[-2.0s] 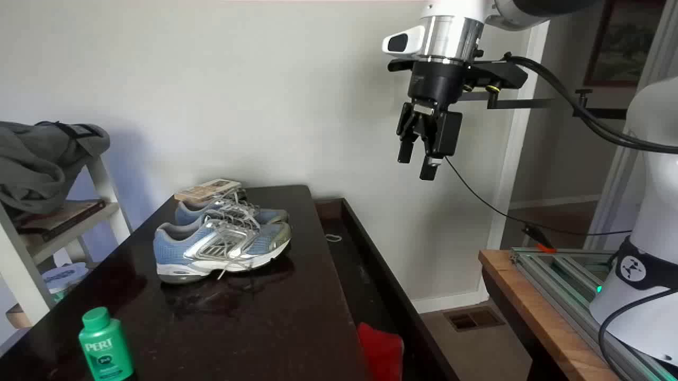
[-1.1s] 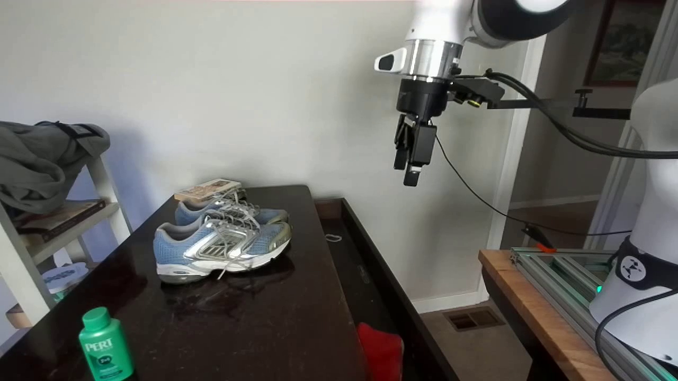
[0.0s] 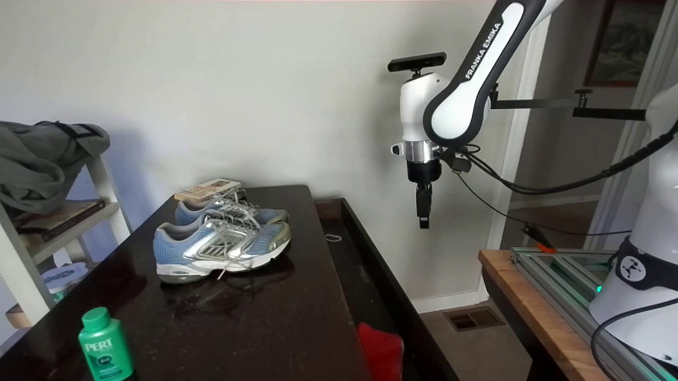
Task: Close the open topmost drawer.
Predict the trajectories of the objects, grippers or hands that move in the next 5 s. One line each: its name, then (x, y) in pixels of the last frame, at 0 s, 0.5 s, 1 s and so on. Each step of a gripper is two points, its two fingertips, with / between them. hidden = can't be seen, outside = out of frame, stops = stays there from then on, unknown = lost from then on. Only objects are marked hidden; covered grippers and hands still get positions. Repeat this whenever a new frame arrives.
dark wooden drawer: (378, 301) (378, 301) (378, 301) (378, 301) (378, 301) (378, 301) (378, 301) (377, 301) (373, 301) (365, 302) (363, 302)
gripper: (426, 211)/(424, 227) (415, 220)/(413, 238) (405, 225)/(404, 243) (393, 249)/(398, 266) (389, 245)/(397, 260) (381, 248)/(390, 263) (376, 250)/(386, 265) (375, 250)/(386, 265) (372, 249)/(382, 264) (341, 235)/(348, 250) (328, 216)/(330, 231)

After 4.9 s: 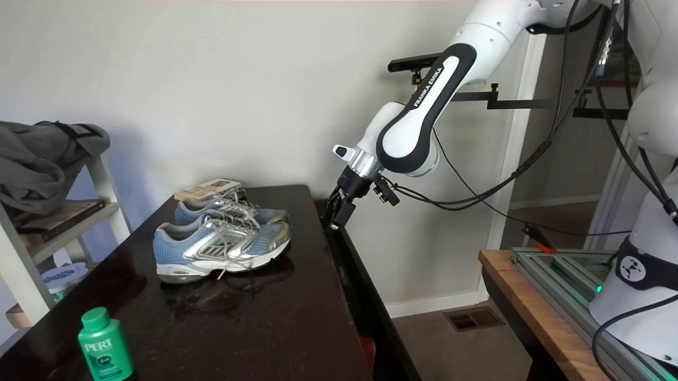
gripper: (324, 219)/(327, 234) (371, 208)/(377, 222) (393, 218)/(403, 232) (395, 232)/(407, 248) (388, 244)/(398, 260) (380, 249)/(391, 265) (367, 256)/(376, 273) (355, 261)/(363, 279) (354, 261)/(363, 279) (347, 261)/(355, 278) (330, 258)/(336, 275)

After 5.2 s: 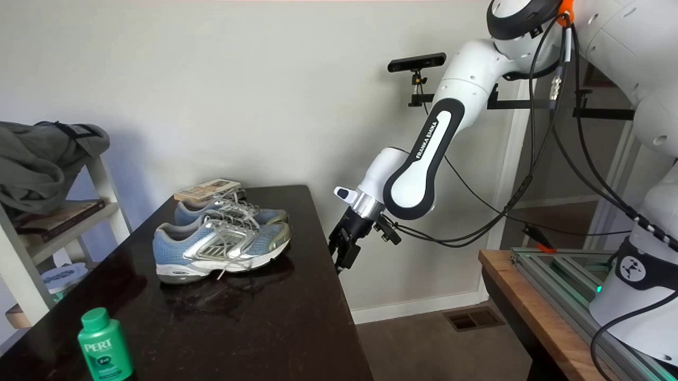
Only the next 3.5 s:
gripper: (326, 258)/(331, 276) (321, 260)/(326, 277) (324, 250)/(330, 268) (345, 242)/(355, 260) (375, 234)/(389, 249) (383, 205)/(396, 218) (382, 197)/(394, 209) (382, 197)/(394, 210)

